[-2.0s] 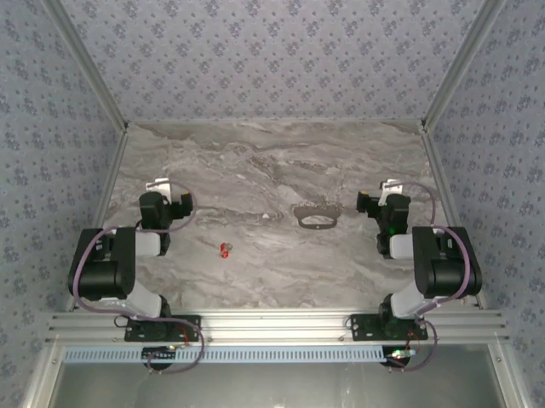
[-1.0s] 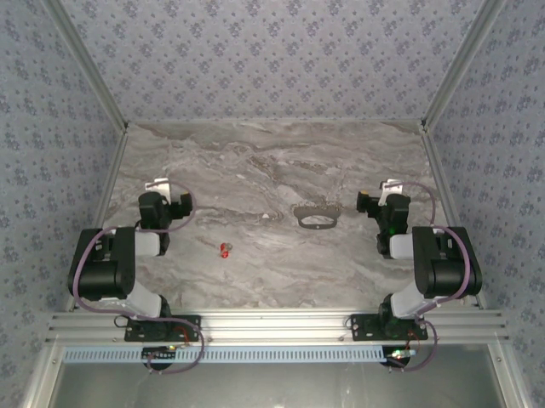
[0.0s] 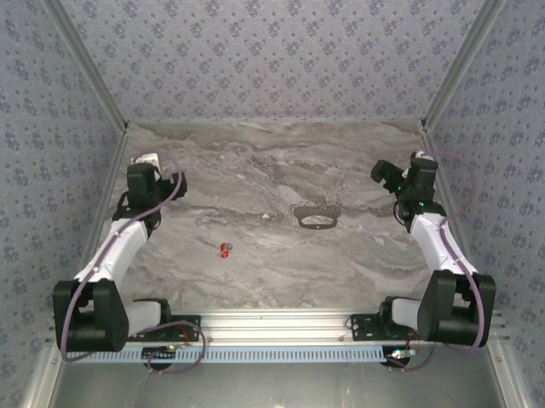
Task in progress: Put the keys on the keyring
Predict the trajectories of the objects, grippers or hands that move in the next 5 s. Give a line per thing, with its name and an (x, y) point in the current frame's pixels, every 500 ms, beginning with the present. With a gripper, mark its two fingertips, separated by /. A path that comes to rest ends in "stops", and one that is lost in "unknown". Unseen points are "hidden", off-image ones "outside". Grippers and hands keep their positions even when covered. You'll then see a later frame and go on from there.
metal key organizer plate with rings: (317, 216) (317, 216) (317, 216) (301, 211) (276, 203) (275, 204) (275, 204) (274, 204) stops
robot's left gripper: (147, 182)/(177, 177) (165, 192)/(194, 183) (184, 180)/(213, 173) (194, 178)/(223, 171) (198, 176)/(227, 169) (203, 182)/(229, 170) (206, 184)/(232, 172) (207, 184)/(232, 172) (206, 188)/(232, 176) stops
robot's right gripper: (380, 167)/(406, 181) (338, 200)/(353, 208) (326, 212)/(339, 219) (314, 216)/(327, 221) (279, 198)/(292, 204) (298, 209)/(309, 213) (293, 215)/(303, 218) (292, 214)/(301, 216) (291, 212)/(297, 214) (291, 216)/(297, 218) (288, 213)/(294, 214)

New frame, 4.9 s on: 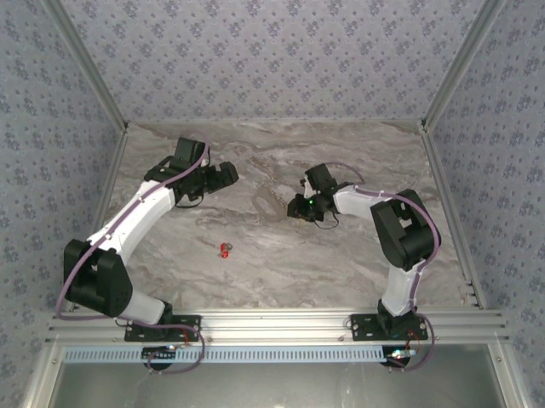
metal key organizer plate with rings: (271, 203) (269, 202) (269, 202) (269, 202) (269, 202) (267, 202) (267, 202) (266, 202) (263, 202) stops
robot's right gripper: (289, 214)/(295, 216) (287, 214)/(292, 215) (288, 213)/(295, 215) (286, 206)/(293, 209) (287, 209)/(294, 212) (285, 215)/(292, 217) (285, 215)/(292, 217) (285, 213)/(291, 215) (281, 214)/(286, 215) (278, 215)/(283, 216) (276, 215)/(281, 216)

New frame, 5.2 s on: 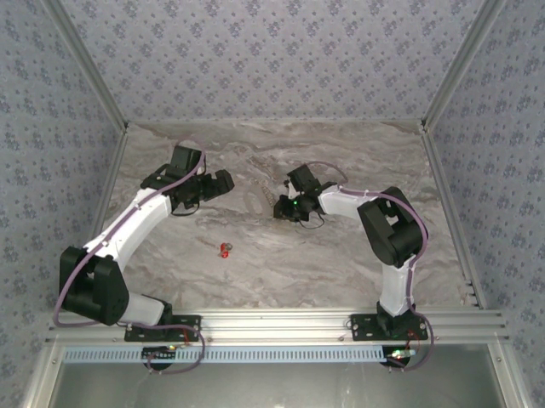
metal key organizer plate with rings: (260, 201) (258, 200) (257, 200) (259, 200) (264, 200) (270, 198) (282, 196) (274, 183) (277, 167) stops
robot's left gripper: (202, 197)/(228, 184) (202, 197)/(227, 185) (201, 197)/(227, 185) (201, 197)/(227, 185) (201, 197)/(227, 185) (202, 196)/(228, 184) (222, 167)/(242, 158) (255, 155)/(264, 151) (267, 146)/(273, 143) (274, 141)/(278, 138) (276, 140)/(278, 138)
robot's right gripper: (275, 215)/(280, 217) (271, 211)/(277, 213) (269, 214)/(274, 215) (270, 217)/(273, 217) (272, 220)/(274, 221) (281, 215)/(281, 215) (286, 182)/(286, 182) (280, 169)/(280, 169) (281, 144)/(281, 144) stops

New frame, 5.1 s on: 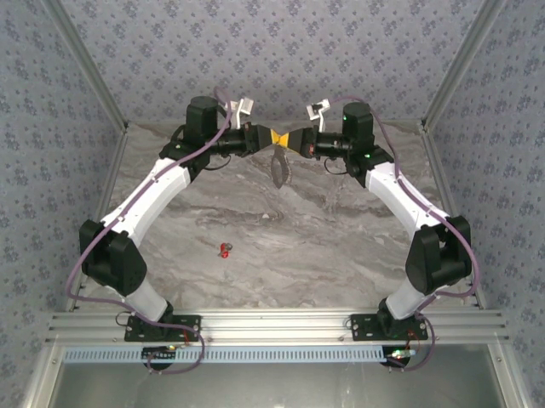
metal key organizer plate with rings: (280, 167) (276, 163) (282, 152) (282, 142) (280, 142) (278, 144) (276, 145) (267, 122) (272, 125) (270, 127) (266, 124)
robot's left gripper: (276, 140)/(278, 138) (276, 139)/(276, 139) (274, 130)/(274, 130) (271, 112)/(271, 112) (271, 111)/(271, 111) (271, 114)/(271, 114) (271, 114)/(272, 114) (243, 107)/(252, 104) (250, 100)/(255, 97) (256, 96)/(260, 93) (258, 93)/(262, 90)
robot's right gripper: (280, 142)/(280, 142) (295, 136)/(298, 140) (303, 118)/(305, 123) (290, 105)/(293, 108) (276, 111)/(277, 113) (274, 114)/(275, 115) (274, 113)/(274, 114) (278, 97)/(279, 97) (277, 90)/(277, 90) (271, 94)/(271, 94) (268, 96)/(268, 97)

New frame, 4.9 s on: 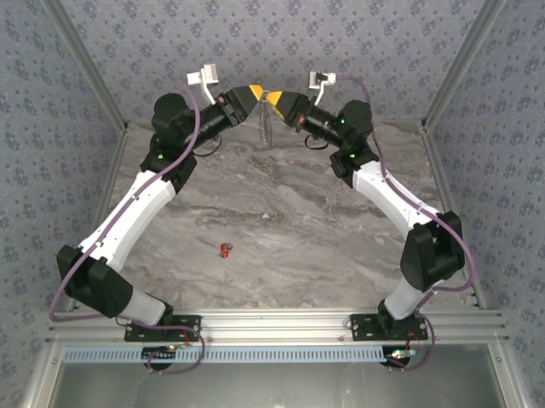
metal key organizer plate with rings: (265, 124) (268, 122) (270, 122) (266, 125) (266, 126) (272, 126) (276, 125) (276, 126) (276, 127) (283, 117) (278, 113)
robot's left gripper: (257, 92)/(261, 89) (258, 93)/(262, 90) (260, 93)/(263, 91) (261, 92)/(263, 91) (263, 91)/(263, 91) (269, 89)/(269, 89) (276, 93)/(276, 93) (276, 91)/(276, 91) (271, 89)/(275, 90) (255, 83)/(258, 79) (264, 83)/(265, 80)
robot's right gripper: (268, 96)/(268, 96) (272, 93)/(272, 94) (271, 92)/(271, 92) (268, 94)/(268, 94) (270, 92)/(269, 95) (310, 83)/(309, 88) (292, 88)/(290, 91) (281, 94)/(280, 96) (281, 93)/(281, 93) (285, 87)/(285, 87) (279, 84)/(279, 85)

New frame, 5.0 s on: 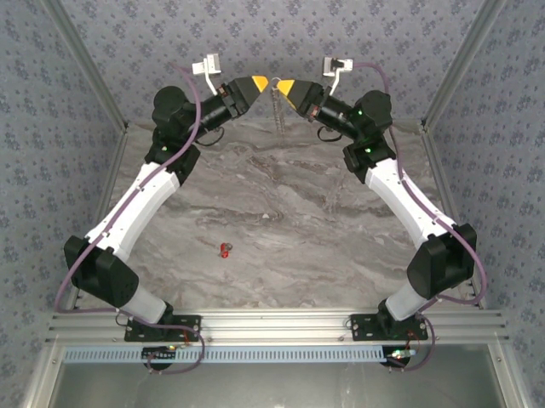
metal key organizer plate with rings: (278, 113) (270, 120) (271, 119) (272, 119) (273, 118) (268, 123) (263, 127) (268, 128) (268, 131) (252, 127) (232, 133)
robot's left gripper: (264, 83)/(265, 80) (265, 83)/(267, 81) (267, 85)/(269, 83) (267, 88)/(269, 86) (267, 88)/(269, 86) (268, 86)/(268, 86) (261, 96)/(261, 96) (259, 100)/(259, 100) (261, 101)/(261, 101) (243, 102)/(243, 102) (208, 109)/(208, 109)
robot's right gripper: (279, 84)/(279, 85) (275, 87)/(275, 87) (273, 87)/(273, 87) (276, 84)/(276, 84) (274, 85)/(274, 85) (274, 85)/(274, 85) (295, 86)/(295, 92) (305, 93)/(305, 100) (304, 97)/(304, 103) (289, 154)/(295, 158) (257, 225)/(267, 227)

